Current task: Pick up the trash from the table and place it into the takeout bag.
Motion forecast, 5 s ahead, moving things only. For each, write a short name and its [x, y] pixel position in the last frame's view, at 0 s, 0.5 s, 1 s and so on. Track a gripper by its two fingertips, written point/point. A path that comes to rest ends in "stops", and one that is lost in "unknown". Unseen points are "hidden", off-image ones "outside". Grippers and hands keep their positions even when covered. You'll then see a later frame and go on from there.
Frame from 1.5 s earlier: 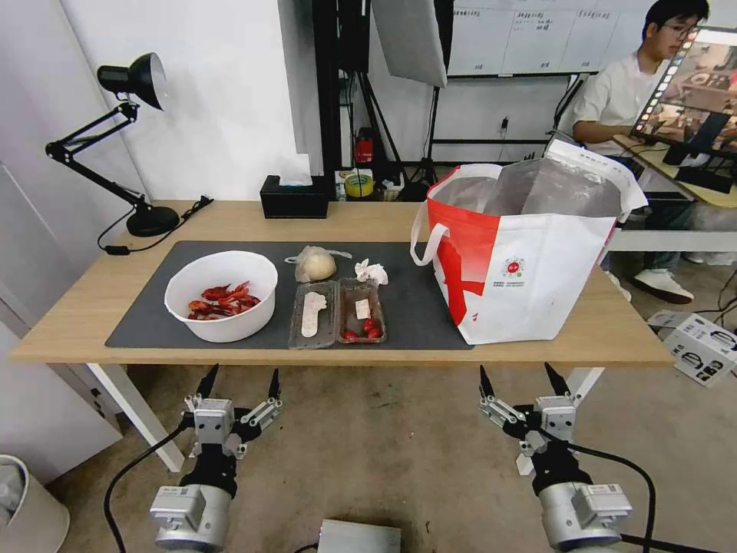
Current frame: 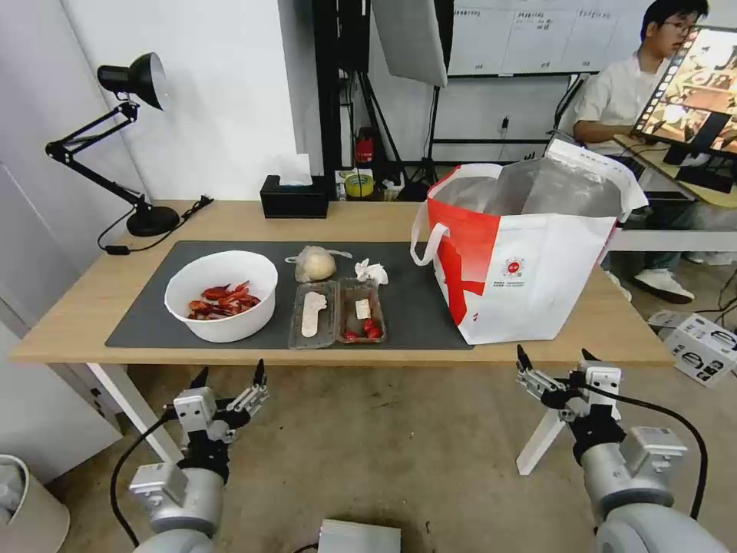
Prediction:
clear plastic clamshell box: [337, 313] [337, 313] [337, 313] [337, 313] [337, 313] [337, 312] [336, 310] [345, 307] [358, 304] stops
robot's left gripper: [204, 370]/[261, 361] [235, 371]/[288, 364] [318, 374]/[353, 352] [330, 368]/[352, 338] [336, 360]/[357, 330] [329, 351]/[349, 321] [315, 341]/[335, 312] [308, 324]/[329, 295] [331, 312]/[353, 283] [361, 329]/[381, 309] [361, 325]/[365, 320]
robot's right gripper: [582, 353]/[519, 349] [543, 345]/[485, 346] [533, 346]/[476, 349] [514, 345]/[459, 351] [516, 345]/[461, 352] [517, 345]/[462, 351] [516, 346]/[462, 352] [514, 346]/[459, 352] [518, 344]/[463, 351] [520, 345]/[464, 351] [504, 341]/[451, 347]

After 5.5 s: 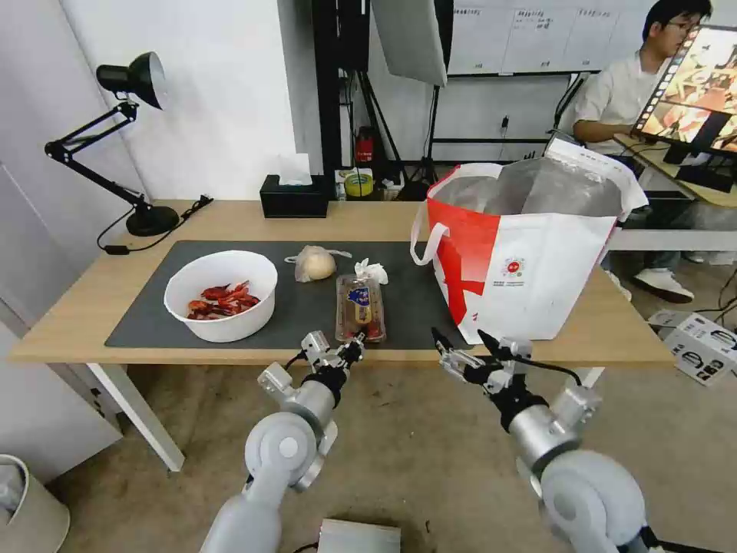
clear plastic clamshell box: [360, 308] [360, 308] [360, 308] [360, 308] [359, 309] [358, 310] [358, 311] [359, 312] [359, 286] [358, 241] [357, 197]
robot's left gripper: [367, 328]/[367, 328] [361, 324]/[361, 324] [359, 322]/[359, 322] [358, 324]/[358, 324] [357, 324]/[357, 324] [356, 325]/[356, 325] [356, 325]/[356, 324] [315, 323]/[329, 315] [242, 327]/[287, 326] [219, 333]/[270, 339] [215, 350]/[266, 355]
robot's right gripper: [477, 332]/[433, 331] [444, 319]/[409, 311] [418, 304]/[386, 293] [397, 307]/[365, 295] [377, 306]/[356, 298] [368, 306]/[363, 304] [366, 307]/[366, 307] [367, 307]/[366, 307] [370, 299]/[370, 299] [371, 273]/[371, 273] [371, 184]/[370, 184]

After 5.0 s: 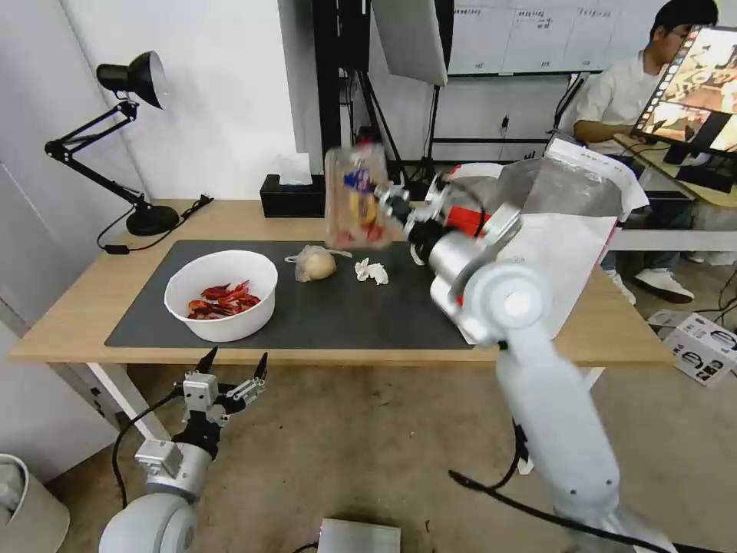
clear plastic clamshell box: [357, 197] [436, 141] [502, 151] [510, 169] [519, 188] hidden hidden hidden hidden hidden hidden
robot's left gripper: [215, 350]/[266, 355] [218, 354]/[269, 358] [223, 357]/[275, 362] [227, 357]/[279, 364] [229, 358]/[280, 364] [229, 357]/[280, 364] [227, 355]/[279, 362] [223, 354]/[276, 360] [221, 357]/[274, 363] stops
robot's right gripper: [371, 184]/[370, 184] [457, 117]/[457, 116] [522, 138]/[522, 138] [542, 156]/[542, 156] [538, 175]/[538, 175] [542, 182]/[530, 171] [532, 150]/[501, 121] [483, 188]/[431, 203] [535, 266]/[476, 282] [517, 342]/[462, 351] [505, 370]/[453, 377]

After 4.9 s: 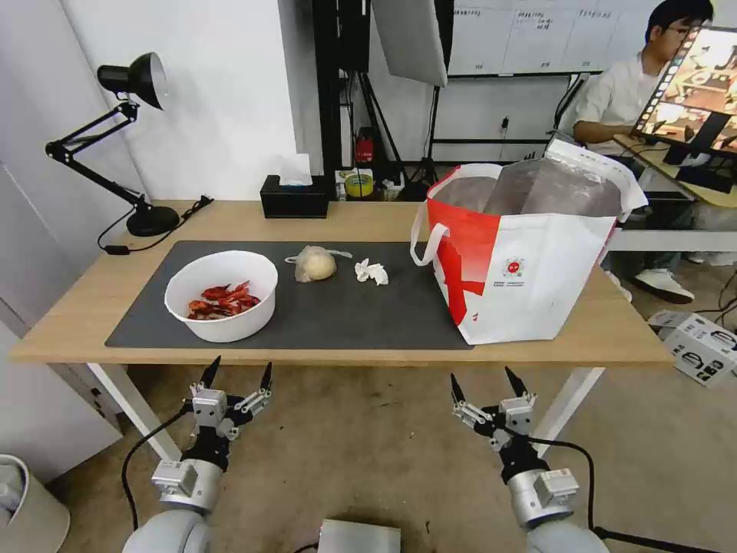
crumpled white tissue: [371, 272] [371, 272] [371, 272] [371, 272] [371, 272] [370, 272] [369, 271] [366, 258] [360, 228] [392, 172] [490, 139]
robot's left gripper: [218, 360]/[271, 365] [222, 360]/[274, 365] [230, 357]/[281, 364] [215, 361]/[267, 367] [205, 361]/[258, 366] [203, 359]/[256, 364] [200, 359]/[254, 363] [203, 360]/[256, 365] [198, 362]/[252, 366] [199, 365]/[253, 369] [203, 367]/[257, 372]
robot's right gripper: [505, 370]/[453, 378] [482, 354]/[432, 363] [442, 320]/[397, 325] [426, 282]/[382, 286] [411, 260]/[370, 266] [395, 261]/[360, 267] [375, 267]/[360, 270] [371, 274]/[371, 274] [353, 250]/[353, 250] [391, 163]/[391, 163] [496, 144]/[496, 144]

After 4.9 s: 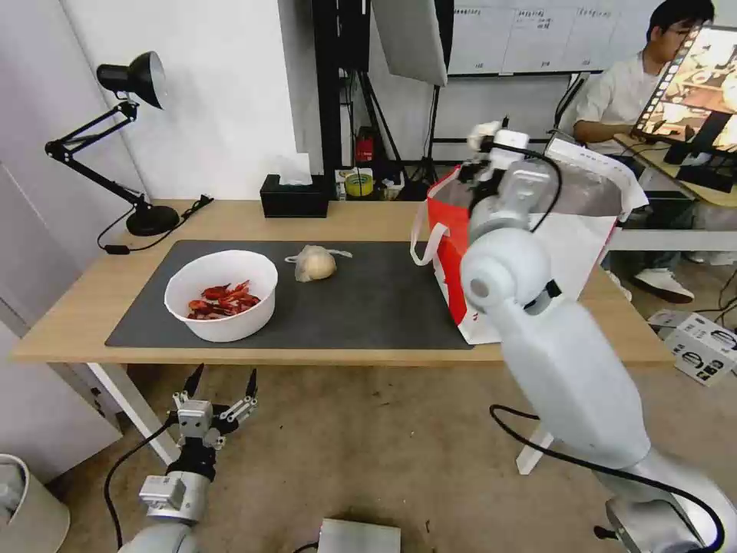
crumpled white tissue: [484, 136] [514, 153] hidden hidden hidden hidden hidden hidden hidden hidden hidden
robot's right gripper: [478, 142]/[478, 142] [517, 161]/[517, 161] [528, 170]/[501, 162] [469, 125]/[420, 112] [484, 203]/[430, 224] [548, 280]/[487, 292] [521, 352]/[465, 360] [513, 368]/[459, 376] [495, 346]/[442, 354] [442, 289]/[396, 297] [391, 252]/[348, 261]

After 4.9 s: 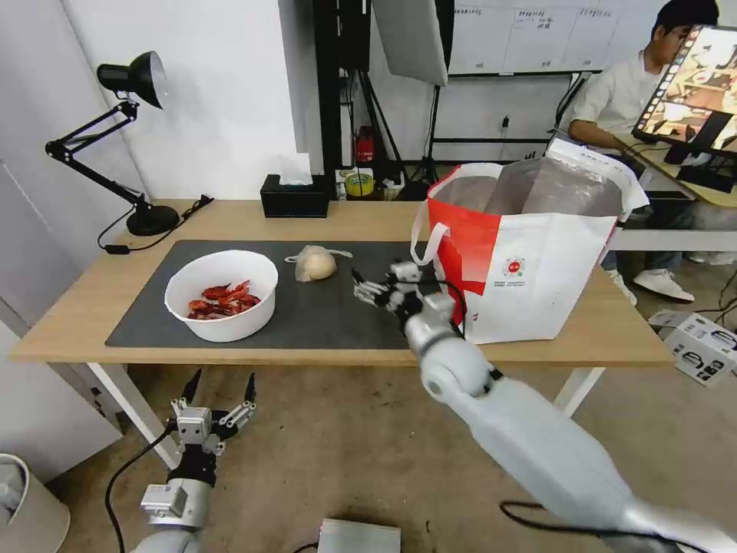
bun in knotted plastic bag: [316, 264] [316, 264] [316, 264] [316, 261] [315, 259] [314, 262] [316, 267] [327, 244] [385, 141] [511, 122] [530, 153]
robot's right gripper: [396, 260]/[352, 269] [363, 252]/[322, 262] [342, 259]/[303, 270] [338, 257]/[302, 270] [327, 264]/[308, 272] [318, 272]/[316, 273] [320, 276]/[318, 277] [332, 263]/[329, 264] [373, 168]/[369, 168] [513, 141]/[510, 140] [532, 176]/[518, 173]

